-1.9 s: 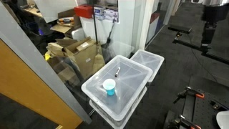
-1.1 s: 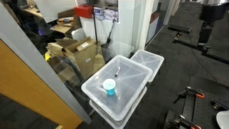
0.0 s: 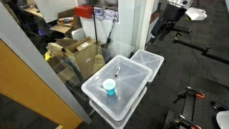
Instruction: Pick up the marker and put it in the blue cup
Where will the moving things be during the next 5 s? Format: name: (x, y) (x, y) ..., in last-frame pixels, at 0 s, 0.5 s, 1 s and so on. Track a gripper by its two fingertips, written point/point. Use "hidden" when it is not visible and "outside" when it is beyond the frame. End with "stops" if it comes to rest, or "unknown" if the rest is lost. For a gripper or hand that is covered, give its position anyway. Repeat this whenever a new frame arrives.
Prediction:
gripper: (159, 40)/(151, 42) (149, 42)/(139, 42) (148, 42)/(138, 41) (140, 44)/(129, 40) (134, 49)/(123, 46) (125, 51)/(115, 46) (123, 57)/(113, 53) (121, 59)/(112, 56) (121, 62)/(112, 58) (122, 64)/(113, 61) (123, 64)/(114, 61)

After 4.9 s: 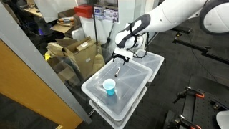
black and white marker: (117, 72) (117, 72) (117, 72) (117, 72) (117, 72) (117, 72) (117, 72) (117, 72) (117, 71) (118, 70) (119, 67)
gripper: (123, 64)/(114, 61) (124, 64)/(114, 61) (124, 66)/(116, 63) (124, 68)/(115, 65) (123, 70)/(114, 67) (122, 71)/(114, 69) (121, 72)/(115, 71) (120, 73)/(117, 72) (119, 72)/(117, 71) (119, 70)/(118, 70) (120, 67)/(119, 66)

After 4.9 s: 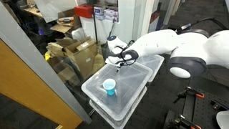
black and white marker: (119, 68) (120, 65) (121, 63) (122, 62) hidden hidden hidden hidden hidden hidden (119, 60)
gripper: (120, 67)/(119, 67) (121, 65)/(120, 64) (123, 62)/(121, 62) (125, 61)/(124, 61) (127, 60)/(125, 59) (128, 59)/(127, 58) (128, 58)/(127, 57) (128, 58)/(127, 57) (126, 58)/(125, 57) (123, 57)/(121, 57) (119, 59)/(117, 59)

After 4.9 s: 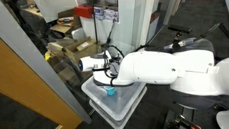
black and white marker: (119, 59) (117, 62) (115, 65) (114, 66) (112, 67) (109, 69) (106, 71) (104, 73) (103, 76) (104, 78) (106, 79)
gripper: (120, 58)/(118, 58) (117, 62)/(116, 61) (116, 64)/(114, 63) (115, 65)/(113, 65) (113, 66)/(111, 66) (110, 68)/(108, 68) (107, 71)/(105, 71) (105, 73)/(103, 74) (104, 76)/(102, 77) (104, 77)/(102, 78) (106, 79)/(104, 79)

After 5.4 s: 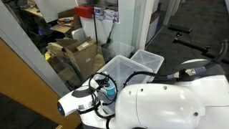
black and white marker: (107, 80) (110, 84) (110, 85) (110, 85) hidden hidden hidden hidden (110, 85) stops
gripper: (108, 79)/(106, 79) (110, 79)/(103, 78) (111, 79)/(101, 77) (111, 78)/(101, 75) (115, 72)/(104, 69) (121, 67)/(111, 64) (124, 64)/(113, 61) (123, 61)/(112, 58) (122, 61)/(111, 59) (121, 61)/(110, 62) (120, 66)/(110, 69)

